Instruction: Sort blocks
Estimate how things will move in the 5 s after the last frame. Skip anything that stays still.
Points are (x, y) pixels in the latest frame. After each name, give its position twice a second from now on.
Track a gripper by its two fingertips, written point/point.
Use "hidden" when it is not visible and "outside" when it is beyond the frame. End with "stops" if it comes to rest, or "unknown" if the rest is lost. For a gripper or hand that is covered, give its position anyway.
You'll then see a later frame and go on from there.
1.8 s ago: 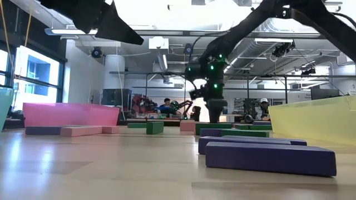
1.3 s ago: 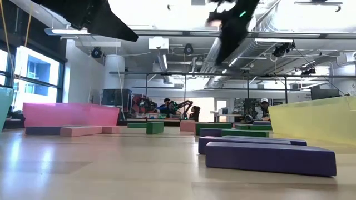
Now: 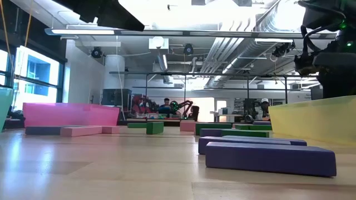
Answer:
pink block: hidden hidden hidden hidden hidden hidden hidden hidden hidden (318, 4) (259, 1)
robot's left gripper: (140, 26)/(143, 27) (139, 24)/(142, 24) (138, 22)/(142, 20) (139, 21)/(143, 18) (140, 21)/(144, 17) (140, 22)/(144, 17) (140, 22)/(143, 18) (139, 21)/(142, 16) (145, 25)/(147, 20) outside outside
robot's right gripper: (325, 116)/(329, 118) (314, 12)/(308, 27) outside outside outside outside outside outside outside outside outside

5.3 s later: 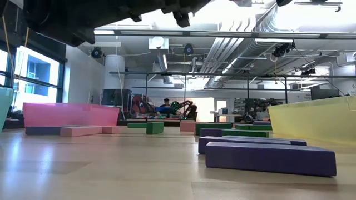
robot's left gripper: outside outside outside outside outside outside outside outside outside outside (141, 3)/outside
robot's right gripper: outside outside outside outside/(240, 9) outside/(241, 9) outside/(241, 9) outside/(241, 10) outside/(244, 20) (287, 76)/(273, 89) (288, 147)/(272, 141) (276, 157)/(269, 152)

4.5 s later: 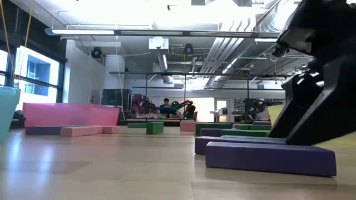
purple block: (263, 145) (260, 143) (266, 106) (289, 58) hidden hidden hidden hidden hidden hidden hidden
robot's left gripper: outside (141, 3)/outside (151, 20)/(159, 7) (152, 21)/(160, 8) (152, 22)/(161, 9) (152, 22)/(161, 9) (152, 21)/(161, 9) (152, 28)/(160, 16) (139, 98)/(141, 98) (122, 113)/(118, 116) (117, 130)/(110, 133)
robot's right gripper: (288, 147)/(272, 141) (276, 157)/(269, 152) (259, 90)/(258, 91) (314, 72)/(317, 73) (345, 102)/(351, 101) (335, 114)/(340, 112) (337, 118)/(343, 111) (281, 61)/(287, 65) (282, 19)/(277, 32) (277, 26)/(274, 37) (280, 27)/(275, 39)

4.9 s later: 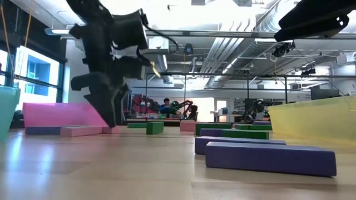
pink block: (102, 129) (119, 117) (136, 105) (152, 93) hidden hidden hidden hidden hidden hidden hidden
robot's left gripper: (118, 125)/(112, 127) (113, 133)/(106, 137) (117, 127)/(115, 128) (177, 73)/(174, 73) outside outside outside outside (22, 27)/outside (111, 1)/outside (167, 64)/(173, 58)

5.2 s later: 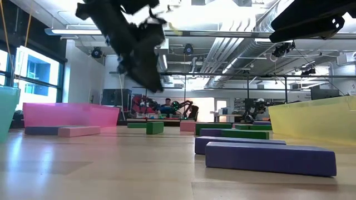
green block: (155, 128) (156, 127) (156, 126) (145, 116) (136, 126) stops
pink block: (190, 127) (190, 127) (190, 127) (190, 127) (190, 127) (190, 127) (191, 127) (196, 118) (178, 68) (34, 12) hidden
robot's left gripper: (152, 94)/(159, 94) (146, 129)/(154, 132) (148, 129)/(150, 130) (129, 111)/(132, 113) (127, 114)/(131, 115) (178, 96)/(180, 97) (180, 124)/(183, 126) (187, 129)/(188, 130) (190, 62)/(190, 62) outside outside
robot's right gripper: (272, 28)/(270, 40) (272, 28)/(270, 40) (272, 45)/(271, 54) (270, 52)/(269, 60) (269, 51)/(267, 59) (268, 49)/(267, 58) (268, 49)/(267, 58) (268, 49)/(267, 58) (268, 44)/(266, 55) (263, 43)/(261, 53) (255, 45)/(256, 54)

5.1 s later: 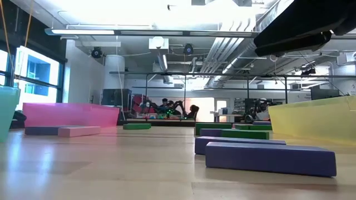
purple block: (263, 124) (263, 124) (263, 124) (263, 124) (263, 124) (263, 124) (263, 124) (263, 124) (263, 125) (265, 126) (266, 114)
robot's right gripper: (255, 44)/(256, 52) (254, 20)/(257, 31) (242, 72)/(248, 75) (244, 79)/(250, 80) (263, 100)/(269, 98) (261, 120)/(268, 119) (260, 116)/(265, 113) (268, 123)/(271, 119) (270, 120)/(273, 117) (270, 125)/(272, 122) (268, 127)/(269, 126)

